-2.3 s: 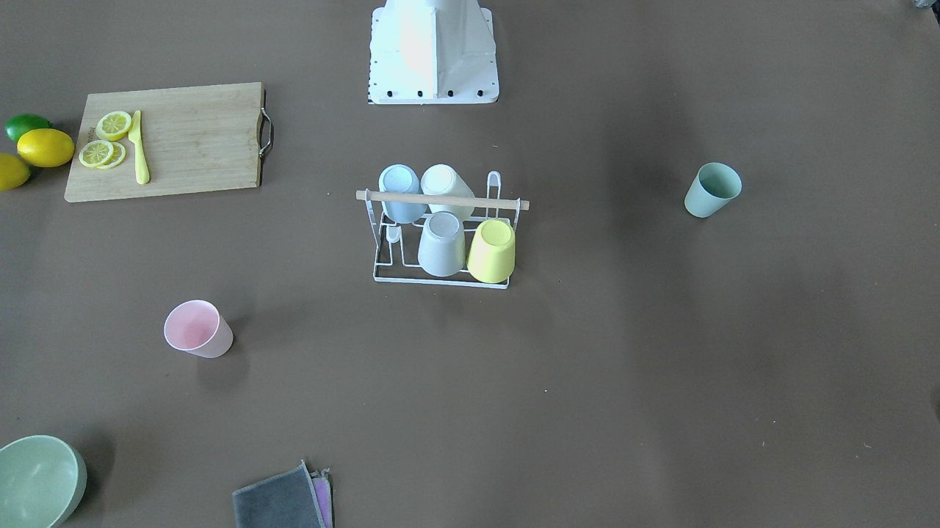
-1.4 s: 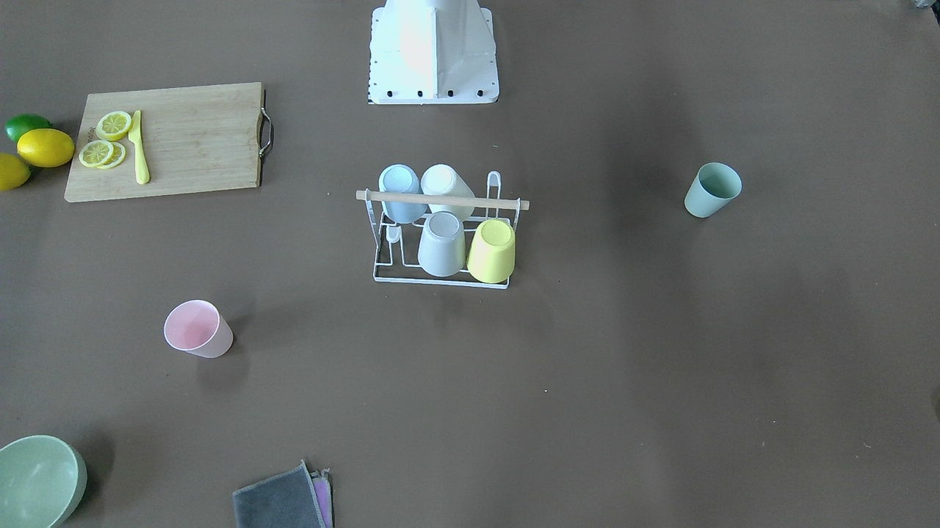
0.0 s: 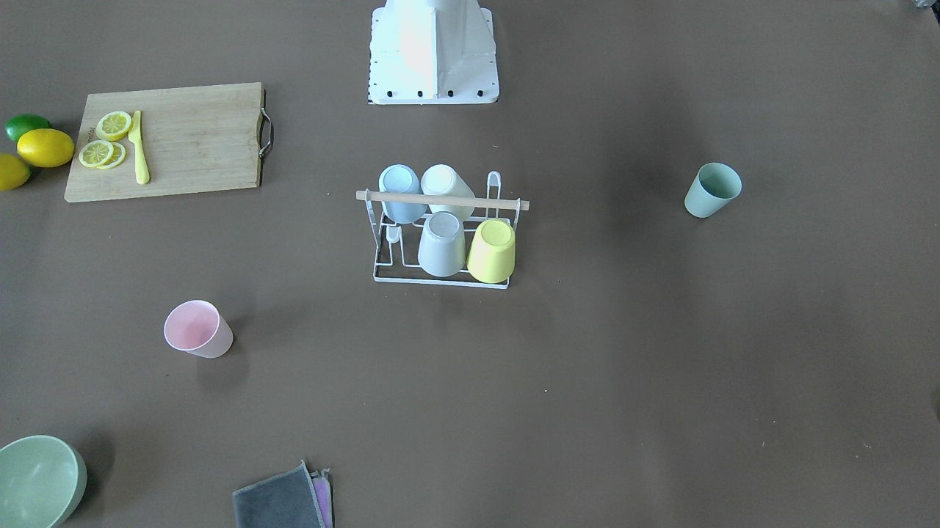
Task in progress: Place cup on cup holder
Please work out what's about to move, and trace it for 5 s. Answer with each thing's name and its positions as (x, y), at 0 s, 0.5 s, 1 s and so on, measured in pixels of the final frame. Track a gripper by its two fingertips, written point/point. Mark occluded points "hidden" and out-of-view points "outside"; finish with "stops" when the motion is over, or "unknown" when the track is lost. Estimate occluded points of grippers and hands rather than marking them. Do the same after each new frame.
robot's left gripper: outside outside outside/(914, 244) (852, 244)/(796, 242) (802, 229)/(750, 220) (778, 229)/(726, 218) (754, 219)/(704, 209) (742, 213)/(694, 202) (736, 209)/(688, 199) stops
robot's right gripper: outside outside outside outside outside outside outside (50, 395)/outside (120, 428)/(43, 436) (192, 430)/(119, 440) (204, 423)/(136, 440)

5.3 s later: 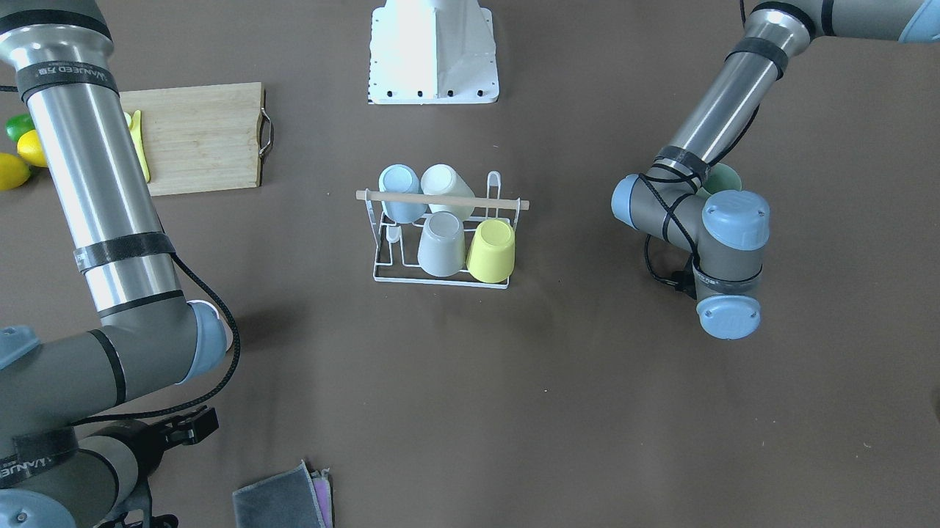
mint green cup: (712, 191) (712, 191) (712, 191) (712, 191) (712, 190) (711, 189) (711, 200) (711, 211) (711, 222) (721, 238) (721, 240)
robot's left gripper: (731, 203)/(683, 193) (731, 200)/(683, 191) (730, 197)/(682, 188) (732, 196)/(684, 185) (731, 195)/(684, 184) (726, 190)/(688, 181) (725, 189)/(691, 181) (736, 200)/(701, 192) (730, 226)/(694, 214) (743, 242)/(706, 223) (739, 256)/(702, 231)
robot's right gripper: (204, 414)/(138, 431) (218, 397)/(155, 410) (229, 382)/(169, 392) (238, 365)/(180, 373) (241, 348)/(185, 357) (236, 334)/(181, 344) (241, 328)/(186, 338) (237, 325)/(185, 334) (231, 323)/(189, 329) (233, 335)/(187, 340) (193, 387)/(139, 397)

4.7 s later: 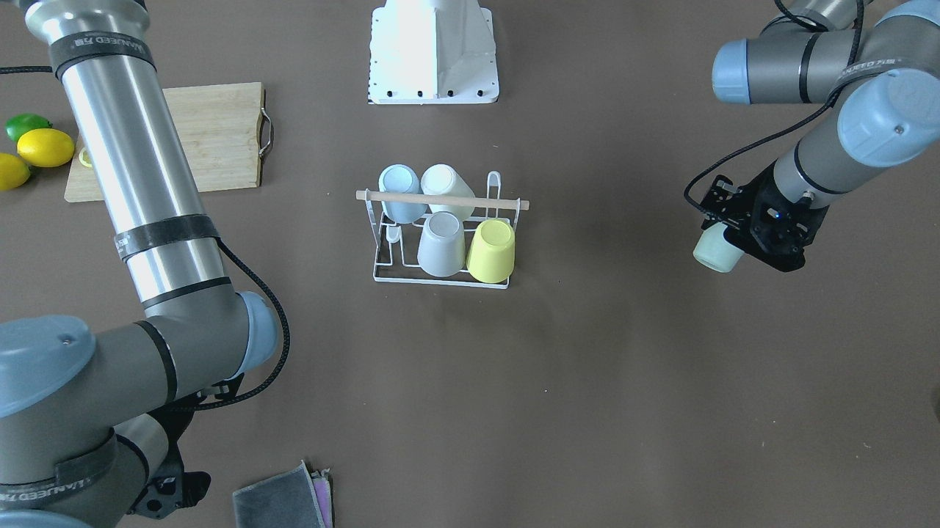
pink cup: hidden hidden (118, 371) (177, 330) (225, 299) (261, 281) (296, 263) (299, 265) (309, 267) (325, 268) (360, 234)
mint green cup: (724, 243) (720, 239) (714, 232) (680, 202) (641, 176) (595, 157) (549, 137) (527, 133) (514, 139) (507, 151) (504, 157)
robot's left gripper: (743, 248)/(706, 227) (735, 257)/(699, 230) (730, 254)/(691, 224) (700, 227)/(658, 199) (645, 191)/(603, 165) (580, 170)/(542, 146) (563, 152)/(526, 132) (546, 143)/(508, 126) (519, 151)/(481, 134) (523, 162)/(485, 146) (521, 170)/(482, 155)
robot's right gripper: (229, 350)/(180, 356) (181, 394)/(127, 406) (164, 367)/(107, 389) (221, 317)/(167, 343) (280, 299)/(230, 332) (296, 279)/(254, 314) (332, 264)/(291, 298) (338, 264)/(297, 299) (340, 263)/(299, 298) (360, 268)/(319, 303) (394, 224)/(361, 260)

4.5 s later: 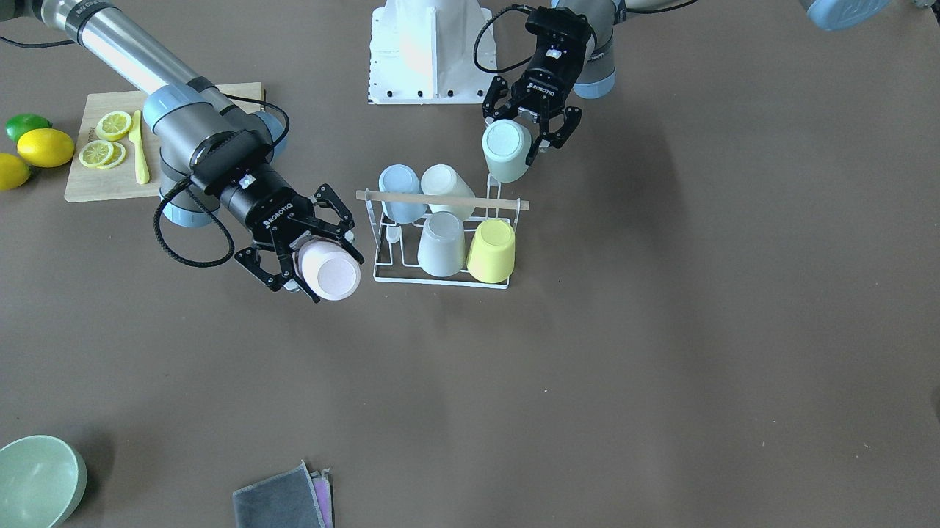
pink cup: (326, 268) (361, 232) (373, 230) (382, 232) (389, 233) (390, 230) (390, 227) (391, 227) (391, 236) (392, 245) (392, 245)
mint green cup: (507, 151) (504, 158) (500, 163) (497, 168) (494, 173) (495, 180) (496, 187) stops
robot's left gripper: (523, 162)/(485, 146) (520, 171)/(482, 155) (515, 174)/(477, 159) (514, 177)/(476, 162) (509, 184)/(471, 168) (507, 184)/(469, 168) (517, 183)/(465, 161) (518, 176)/(464, 153) (536, 159)/(474, 134) (559, 187)/(489, 166) (573, 235)/(503, 210)
robot's right gripper: (361, 266)/(321, 301) (396, 222)/(362, 259) (416, 222)/(385, 259) (418, 231)/(388, 267) (419, 225)/(390, 262) (419, 222)/(391, 258) (418, 218)/(391, 255) (420, 211)/(389, 254) (417, 207)/(380, 258) (396, 226)/(352, 280) (375, 267)/(318, 318)

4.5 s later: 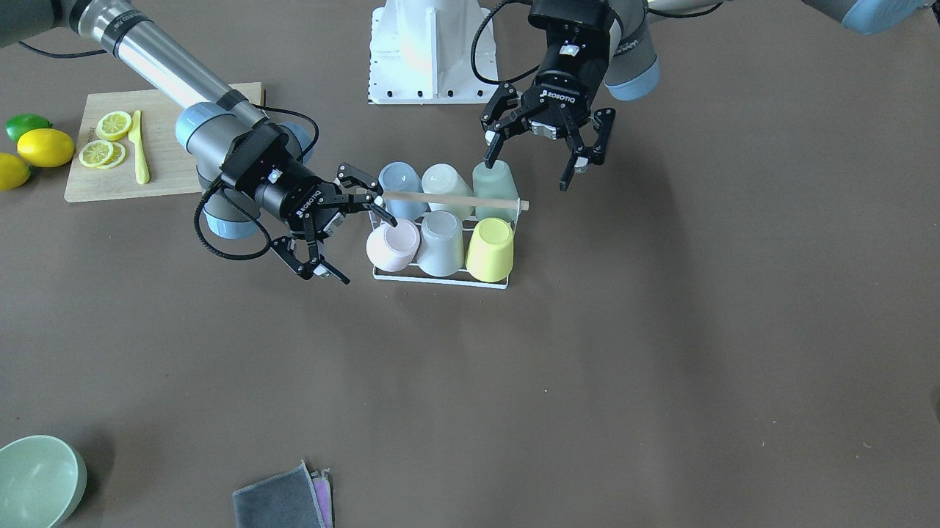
robot's left gripper: (559, 189)/(489, 168) (574, 237)/(504, 212) (650, 279)/(583, 254) (790, 259)/(728, 252) (906, 211)/(858, 225) outside outside outside outside stops
robot's right gripper: (395, 227)/(350, 281) (374, 268)/(317, 320) (335, 264)/(272, 308) (282, 216)/(210, 249) (208, 222)/(134, 241) (80, 226)/(6, 225) outside outside outside outside outside

